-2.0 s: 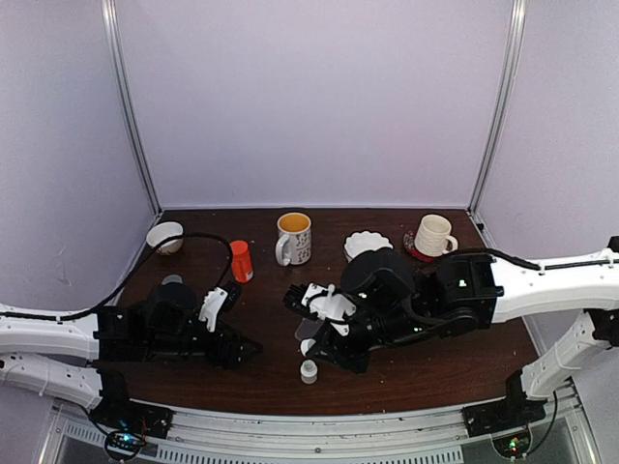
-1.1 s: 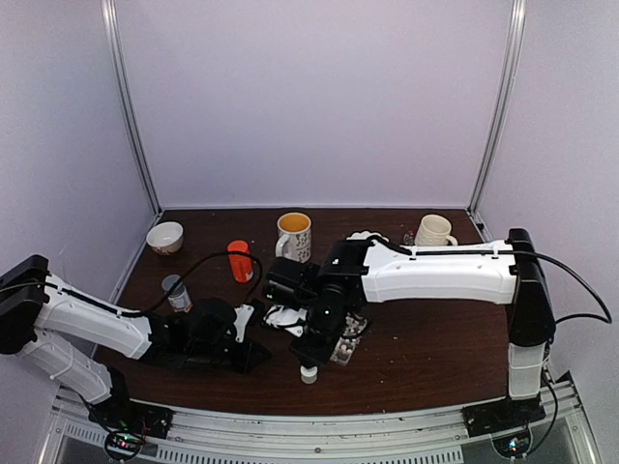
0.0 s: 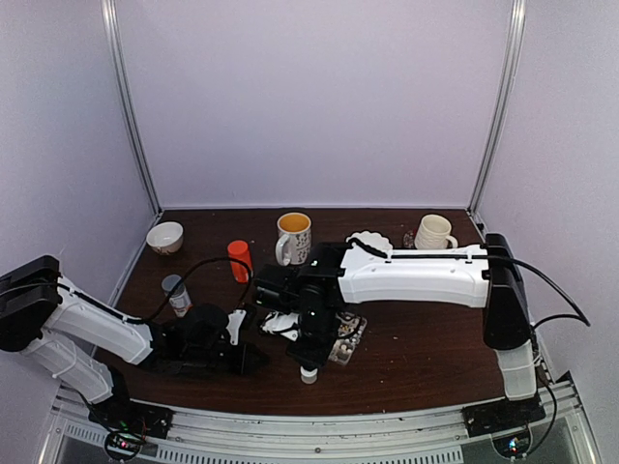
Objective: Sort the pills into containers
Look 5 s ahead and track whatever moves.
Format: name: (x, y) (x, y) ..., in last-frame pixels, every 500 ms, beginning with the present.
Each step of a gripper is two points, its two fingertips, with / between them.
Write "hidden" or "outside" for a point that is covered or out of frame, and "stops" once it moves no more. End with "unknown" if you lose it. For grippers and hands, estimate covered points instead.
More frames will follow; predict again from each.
white pill bottle: (309, 371) (309, 371) (309, 371) (310, 371) (323, 374) (331, 376) stops
robot's left gripper: (267, 359)/(267, 359) (265, 359)/(265, 359) (264, 360)/(264, 360) (262, 361)/(262, 361) (260, 361)/(260, 361) (259, 362)/(259, 362) (258, 361)/(258, 361) (255, 362)/(255, 362) stops
robot's right gripper: (309, 366)/(315, 356) (308, 368)/(314, 357) (308, 367)/(314, 356) (312, 367)/(316, 357) (320, 371)/(324, 360) (335, 375)/(338, 364) (324, 382)/(334, 359) (330, 385)/(342, 362) (326, 382)/(335, 364) (330, 383)/(338, 366) (331, 383)/(338, 370)

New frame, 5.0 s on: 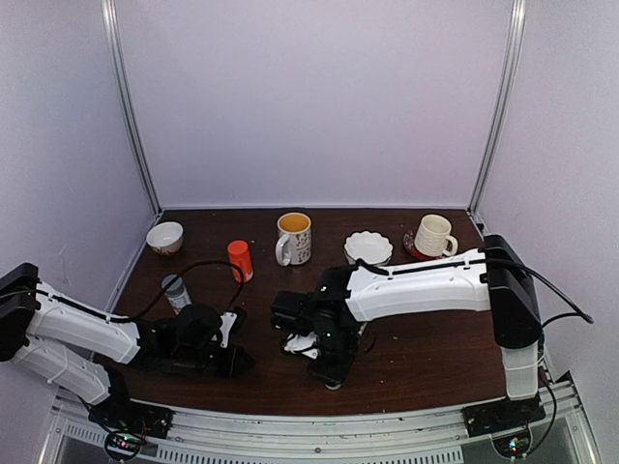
white pill bottle: (333, 378) (327, 353) (319, 328) (313, 321) (308, 317) (307, 317) (307, 316) (308, 316) (309, 316) (310, 314) (312, 318)
robot's left gripper: (252, 362)/(252, 362) (261, 321)/(273, 332) (286, 311)/(296, 347) (302, 300)/(312, 337) (307, 304)/(314, 333) (307, 307)/(315, 334) (309, 311)/(314, 329) (309, 311)/(314, 329) (310, 313)/(315, 330) (310, 312)/(315, 329) (315, 318)/(315, 337)
robot's right gripper: (331, 382)/(337, 370) (331, 354)/(339, 341) (318, 330)/(327, 318) (309, 321)/(319, 310) (305, 320)/(315, 309) (304, 320)/(314, 309) (305, 320)/(314, 310) (302, 322)/(314, 308) (294, 329)/(322, 298) (339, 295)/(365, 256) (346, 313)/(351, 261)

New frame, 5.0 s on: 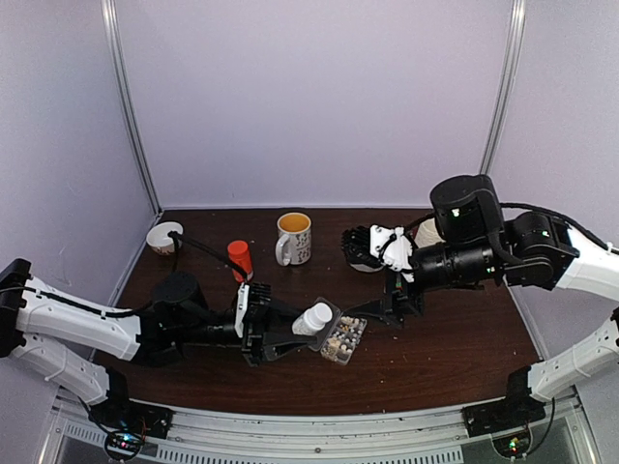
white pill bottle: (312, 319) (311, 327) (310, 331) (310, 333) (311, 333) (311, 332) (312, 332) (312, 333) (312, 330) (312, 316) (312, 302)
robot's left gripper: (315, 319)/(315, 338) (313, 328)/(312, 347) (313, 331)/(312, 351) (314, 330)/(312, 349) (314, 330)/(313, 349) (314, 330)/(313, 349) (315, 331)/(313, 350) (315, 330)/(314, 350) (311, 325)/(312, 344) (301, 308)/(305, 327) (299, 295)/(304, 313)
robot's right gripper: (346, 312)/(349, 261) (334, 317)/(327, 267) (328, 336)/(318, 298) (325, 340)/(317, 313) (327, 348)/(316, 309) (328, 338)/(320, 303) (327, 336)/(319, 306) (323, 337)/(318, 319) (320, 336)/(317, 318) (308, 322)/(312, 308) (306, 308)/(316, 305)

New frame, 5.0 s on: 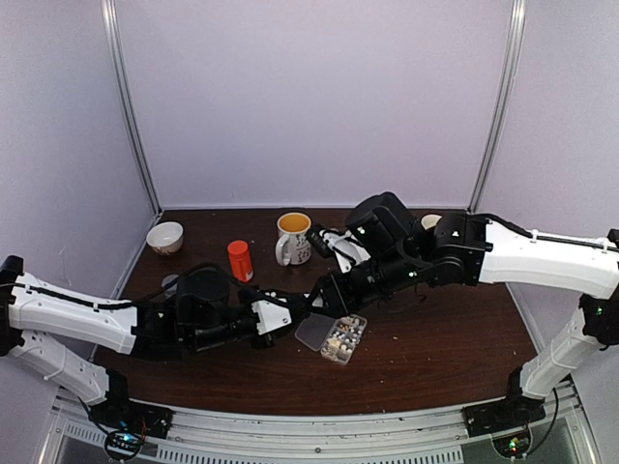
white pill bottle: (311, 303) (312, 288) (314, 301) (313, 335) (313, 343) (314, 348) (315, 348) (315, 348) (315, 344) (309, 330) hidden
robot's left gripper: (299, 295)/(304, 313) (304, 280)/(311, 298) (314, 298)/(317, 318) (316, 338)/(312, 357) (316, 346)/(312, 365) (317, 347)/(313, 366) (318, 349)/(314, 368) (319, 347)/(315, 366) (320, 348)/(315, 367) (307, 324)/(308, 343) (293, 295)/(297, 313)
robot's right gripper: (306, 308)/(316, 304) (328, 303)/(352, 300) (382, 294)/(389, 257) (361, 343)/(348, 276) (339, 361)/(322, 312) (329, 360)/(318, 328) (329, 357)/(317, 324) (331, 353)/(321, 324) (330, 351)/(324, 333) (316, 334)/(317, 318) (301, 307)/(311, 301)

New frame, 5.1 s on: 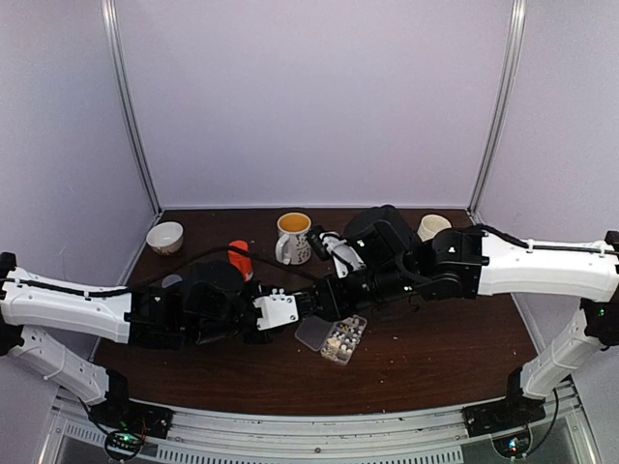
white pill bottle: hidden (306, 302) (299, 276) (301, 290) (307, 308) (308, 319) (308, 325) (307, 328) (306, 327) (302, 314) hidden
robot's left gripper: (292, 293)/(295, 311) (297, 289)/(298, 304) (289, 268)/(295, 286) (301, 294)/(303, 309) (311, 321)/(308, 334) (311, 330)/(308, 343) (309, 335)/(306, 349) (309, 337)/(305, 351) (307, 333)/(305, 347) (299, 310)/(303, 326) (291, 289)/(296, 306)
robot's right gripper: (301, 307)/(311, 304) (309, 305)/(316, 311) (340, 265)/(352, 280) (358, 308)/(361, 275) (341, 318)/(333, 281) (317, 329)/(308, 295) (312, 331)/(304, 309) (315, 332)/(308, 313) (314, 328)/(308, 313) (308, 312)/(311, 301) (303, 297)/(312, 293)

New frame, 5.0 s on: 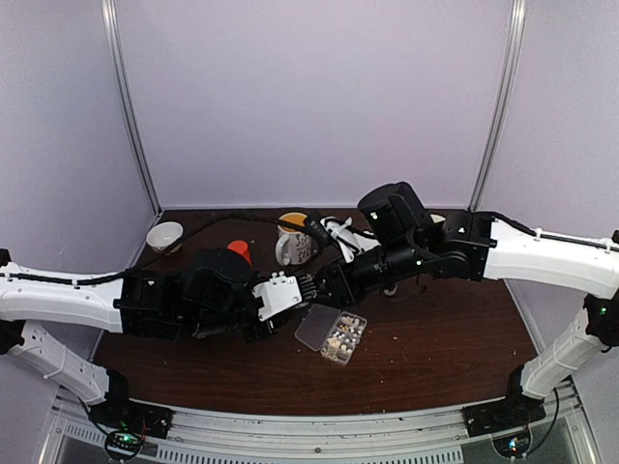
white pill bottle: hidden (303, 288) (307, 278) (311, 291) (313, 312) (314, 321) (326, 318) (359, 313) (391, 308) (412, 304) (410, 304)
robot's left gripper: (290, 290)/(296, 308) (295, 277)/(298, 293) (297, 263)/(303, 280) (301, 287)/(307, 305) (316, 321)/(316, 339) (317, 325)/(316, 343) (317, 324)/(316, 342) (314, 310)/(317, 341) (254, 279)/(281, 311) (232, 290)/(266, 306) (238, 302)/(268, 311)
robot's right gripper: (302, 297)/(311, 292) (312, 292)/(319, 295) (331, 260)/(343, 272) (371, 257)/(381, 248) (344, 310)/(341, 273) (326, 332)/(324, 302) (318, 333)/(316, 310) (318, 323)/(318, 305) (394, 307)/(403, 299) (410, 301)/(421, 298) (404, 291)/(426, 285)

